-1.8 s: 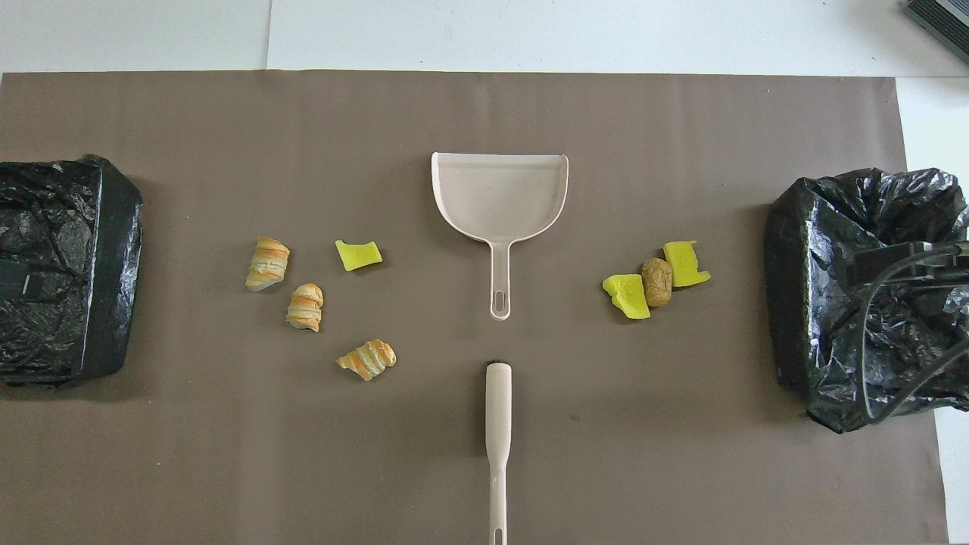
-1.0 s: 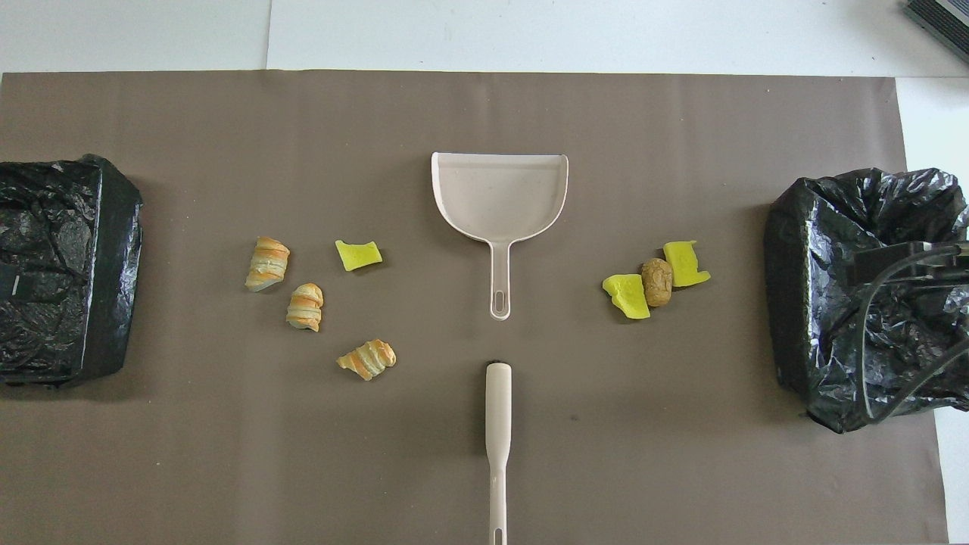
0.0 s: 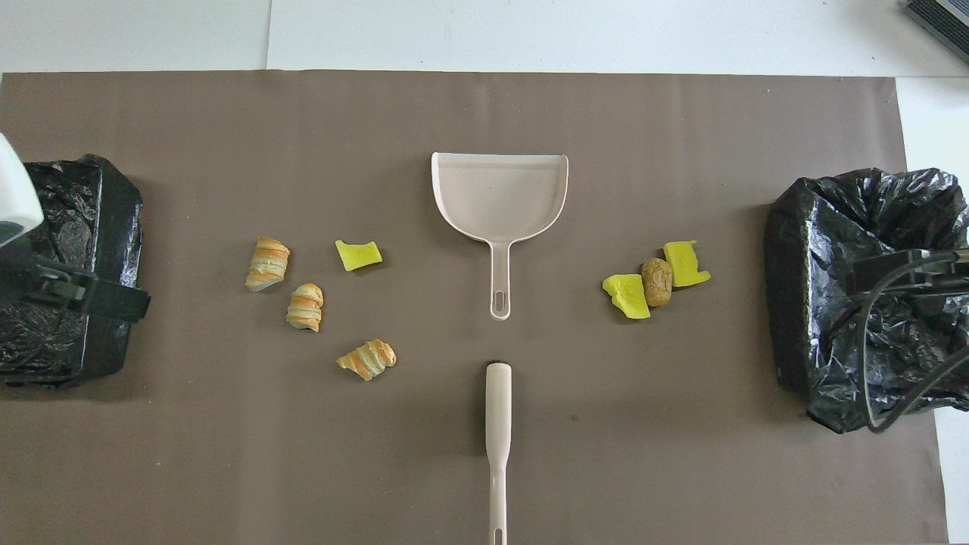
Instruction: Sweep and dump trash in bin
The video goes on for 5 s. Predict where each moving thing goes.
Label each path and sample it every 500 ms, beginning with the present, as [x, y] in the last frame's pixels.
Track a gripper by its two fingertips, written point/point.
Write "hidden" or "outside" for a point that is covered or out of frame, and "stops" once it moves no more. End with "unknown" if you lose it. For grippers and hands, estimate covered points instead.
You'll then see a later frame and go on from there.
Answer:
beige dustpan: [500, 207] [500, 207] [500, 207] [500, 207] [500, 207] [500, 207] [500, 205] [511, 198] [556, 204] [581, 246] [562, 267]
beige hand brush: [498, 451] [498, 451] [498, 451] [498, 451] [498, 451] [498, 451] [498, 451] [498, 451] [495, 451] [475, 439] [394, 385]
robot's left gripper: [139, 305]/[48, 282] [300, 364]/[220, 342] [381, 423]/[309, 400] [463, 482]/[397, 465] [523, 507]/[462, 499] [533, 520]/[472, 515] [524, 518]/[473, 516] [517, 506]/[478, 506] [507, 503]/[487, 503] [486, 493]/[470, 493] [421, 427]/[404, 428]
robot's right gripper: [943, 283]/[853, 283] [837, 244]/[758, 241] [703, 217]/[643, 208] [580, 236]/[522, 229] [548, 256]/[491, 255] [535, 265]/[480, 269] [522, 275]/[491, 278] [545, 254]/[528, 261] [634, 254]/[620, 269] [672, 278]/[663, 297] [676, 292]/[668, 311]

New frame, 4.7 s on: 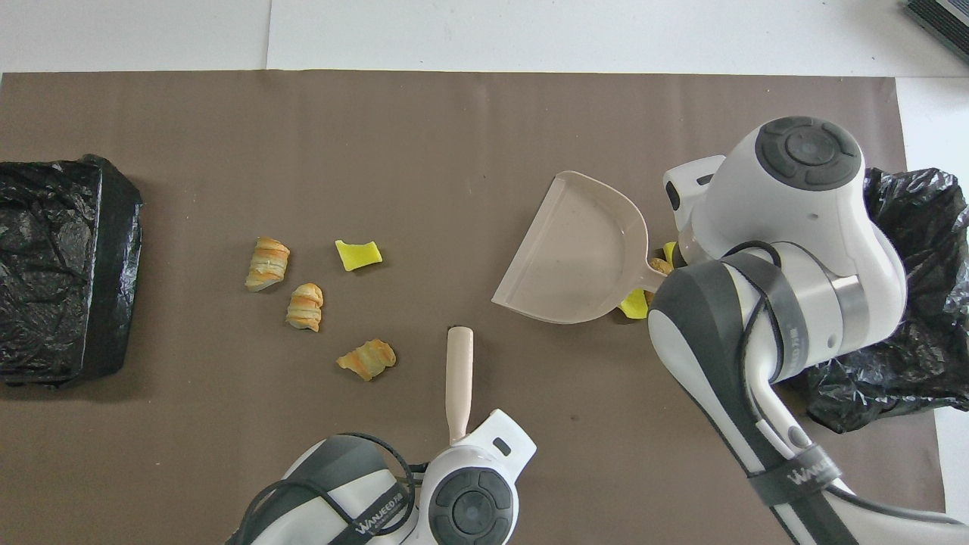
beige dustpan: [584, 254] [548, 275] [511, 296] [492, 309] [479, 320] [475, 325] [477, 325] [476, 330] stops
beige hand brush: [457, 419] [353, 363] [249, 307] [247, 328] [291, 345] [376, 365] [425, 386] [381, 400] [343, 414] [381, 408] [426, 391]
striped croissant: [268, 263] [268, 263] [268, 263] [271, 263] [316, 267] [406, 279] [463, 295] [468, 303] [462, 309] stops
striped croissant: [306, 307] [306, 307] [306, 307] [306, 307] [335, 312] [407, 328] [473, 345] [485, 350] stops
striped croissant: [368, 359] [368, 359] [368, 359] [368, 359] [369, 360] [373, 368] [376, 370] [376, 371] [380, 370] [398, 365] [432, 351]
yellow sponge piece: [359, 254] [359, 254] [359, 254] [359, 254] [375, 258] [444, 276] [496, 294] [501, 299] stops
robot's left gripper: [469, 469]/[452, 470] [379, 407]/[361, 408] [265, 350]/[248, 353] [242, 376]/[224, 379] [304, 386]/[287, 389] [384, 407]/[368, 406] [432, 435]/[417, 431] [379, 446]/[361, 446] [357, 457]/[340, 462] [404, 448]/[388, 452] [445, 432]/[429, 433]
robot's right gripper: [677, 282]/[668, 301] [661, 300]/[654, 319] [600, 328]/[591, 347] [579, 332]/[571, 350] [562, 340]/[557, 359] [560, 351]/[552, 369] [560, 352]/[553, 370] [559, 350]/[554, 369] [561, 340]/[559, 359] stops

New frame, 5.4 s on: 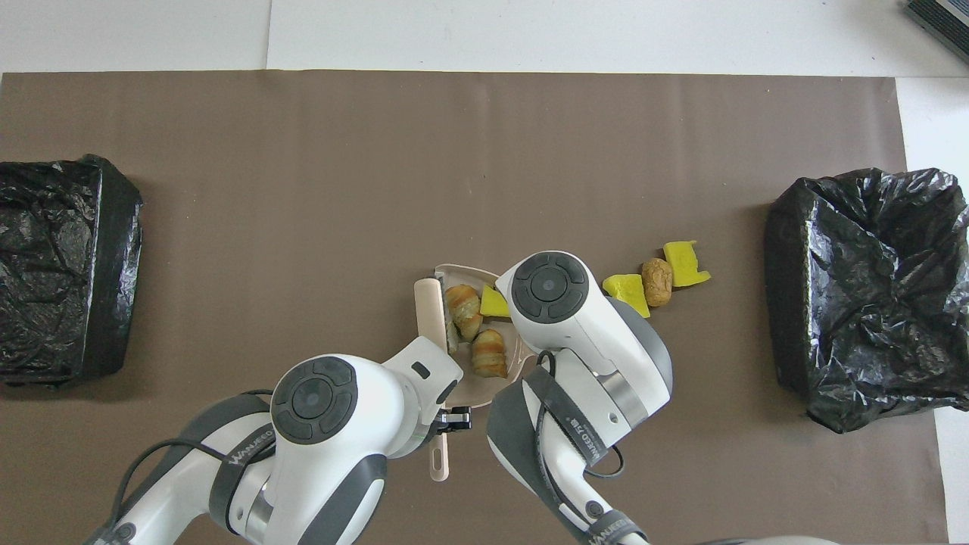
beige dustpan: [478, 338] [484, 335] [574, 286] [710, 230] [876, 249] [941, 288] [937, 308] [958, 311] [956, 314] [939, 314] [960, 301]
beige hand brush: [433, 377] [387, 382] [380, 397] [385, 412] [404, 436] [422, 470] [463, 495] [475, 496] [483, 497] stops
striped croissant: [463, 310] [467, 306] [555, 258] [689, 198] [848, 219] [896, 257] [850, 283] stops
striped croissant: [489, 353] [493, 351] [577, 308] [706, 256] [871, 274] [925, 305] [847, 357] [841, 356] stops
striped croissant: [441, 350] [445, 347] [528, 302] [658, 249] [820, 272] [866, 308] [828, 310] stops
yellow sponge piece: [497, 303] [503, 300] [598, 256] [739, 201] [903, 219] [946, 249] [903, 277] [934, 278] [920, 287] [872, 293] [858, 292]
robot's left gripper: [445, 422]/[429, 424] [395, 429]/[378, 431] [389, 445]/[372, 447] [394, 458]/[377, 459] [416, 482]/[398, 484] [433, 521]/[415, 523] outside outside [507, 522]/[467, 528] [454, 384]/[390, 384] [321, 286]/[245, 276]
robot's right gripper: [562, 341]/[560, 360] [565, 341]/[563, 360] [646, 297]/[641, 318] [812, 248]/[804, 269] outside outside outside outside outside outside outside

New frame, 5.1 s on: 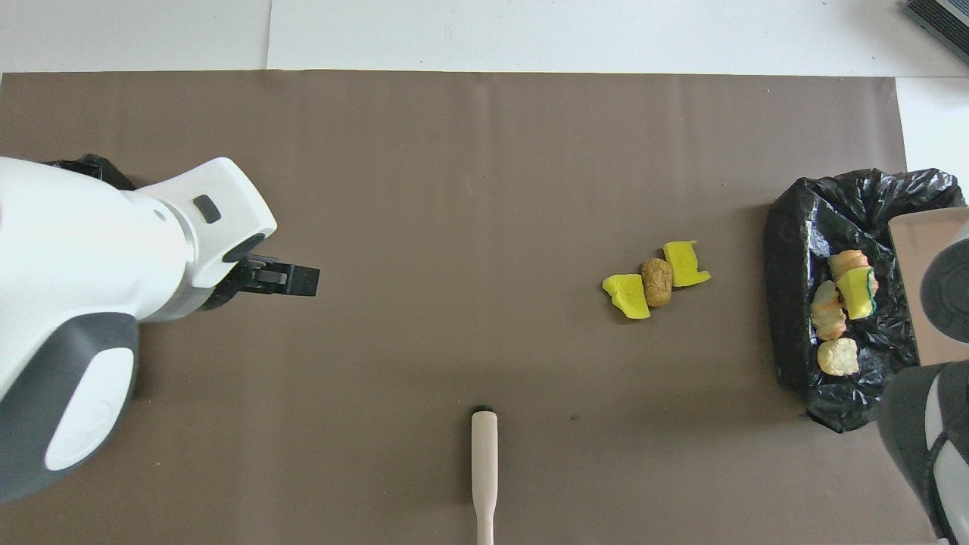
beige dustpan: [963, 300] [888, 273] [754, 244] [619, 217] [506, 192] [498, 197] [491, 203] stops
robot's left gripper: [301, 278]/[222, 267] [152, 268]/[57, 254] [103, 270]/[7, 256] [48, 256]/outside [44, 246]/outside [42, 244]/outside [41, 244]/outside [40, 244]/outside [75, 234]/outside [297, 216]/[223, 185] [438, 250]/[377, 226]
robot's right gripper: outside outside [870, 293]/[853, 316] [641, 296]/[620, 306] [512, 275]/[492, 275] [492, 278]/[474, 275] [500, 291]/[456, 284] [552, 343]/[486, 338] [534, 474]/[469, 471] [517, 529]/[457, 527] [513, 542]/[455, 539]

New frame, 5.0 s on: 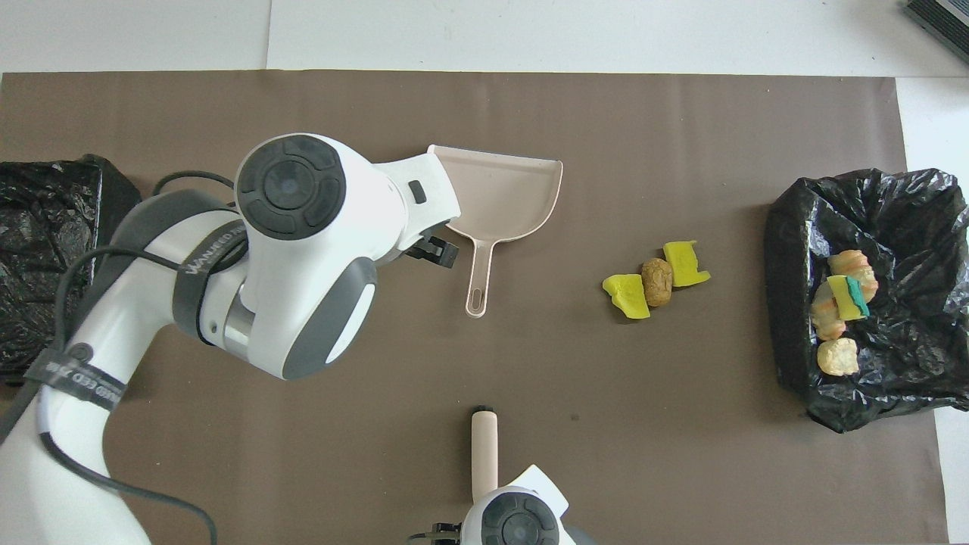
beige dustpan: [491, 203] [491, 203] [491, 203] [492, 203] [492, 202] [479, 204] [453, 210] [439, 235] [449, 264] [448, 283] [447, 288]
beige hand brush: [484, 497] [484, 497] [534, 475] [601, 434] [681, 379] [712, 344] [691, 340] [724, 339] [677, 362] [616, 372] [548, 366]
yellow sponge piece: [627, 295] [627, 295] [627, 295] [627, 295] [627, 295] [619, 302] [605, 316] [598, 322] [589, 325] [552, 335] [498, 330]
yellow sponge piece: [684, 263] [684, 263] [684, 263] [684, 263] [684, 263] [672, 267] [648, 273] [677, 270] [647, 290] [589, 298] [518, 292]
brown potato: [657, 282] [657, 282] [657, 282] [657, 282] [657, 282] [646, 287] [624, 298] [613, 303] [605, 303] [563, 304] [488, 299]
robot's left gripper: [434, 249]/[373, 224] [484, 258]/[428, 243] [509, 276]/[454, 264] [499, 276]/[458, 268] [481, 270]/[463, 266] [471, 262]/[453, 258] [405, 264]/[390, 251] [363, 268]/[357, 250] [371, 286]/[368, 267] [368, 310]/[365, 291] [367, 309]/[364, 290]
robot's right gripper: [513, 542]/[454, 539] [500, 543]/[473, 543] [508, 541]/[492, 540] [586, 495]/[568, 494] [689, 415]/[672, 416] [766, 360]/[748, 364] [715, 363]/[700, 367] [740, 365]/[722, 366] [701, 392]/[685, 394] [628, 407]/[612, 409] [546, 406]/[531, 405]

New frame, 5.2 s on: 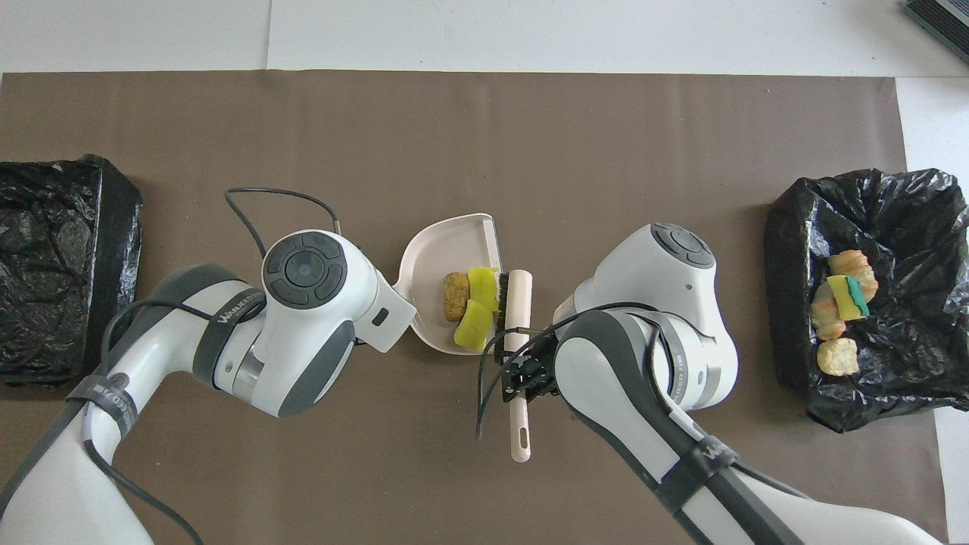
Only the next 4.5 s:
beige dustpan: [447, 288] [447, 288] [447, 288] [447, 287] [439, 280] [380, 250] [253, 222] [73, 217] hidden hidden
beige hand brush: [519, 362] [562, 346] [567, 356] [526, 373] [541, 404] [533, 458] [522, 478] [517, 475] stops
yellow sponge piece: [475, 325] [475, 325] [474, 325] [463, 325] [452, 319] [396, 292] [272, 269] [85, 276] hidden hidden
yellow sponge piece: [488, 289] [491, 288] [492, 288] [472, 288] [461, 282] [408, 252] [285, 226] [93, 223] [8, 232] [1, 241]
brown potato: [456, 297] [456, 295] [456, 295] [439, 298] [422, 296] [364, 268] [235, 245] hidden hidden hidden
robot's left gripper: [367, 308]/[365, 289] [367, 307]/[365, 288] [367, 307]/[365, 287] [367, 306]/[365, 287] [364, 304]/[361, 285] [307, 277]/[303, 258] [160, 249]/[155, 228] outside outside outside
robot's right gripper: [520, 399]/[505, 398] [586, 380]/[569, 382] [594, 388]/[578, 390] [521, 408]/[505, 410] [572, 425]/[554, 426] [537, 509]/[520, 509] [529, 520]/[513, 519] [522, 515]/[496, 514] [554, 436]/[494, 433] [643, 354]/[573, 345]

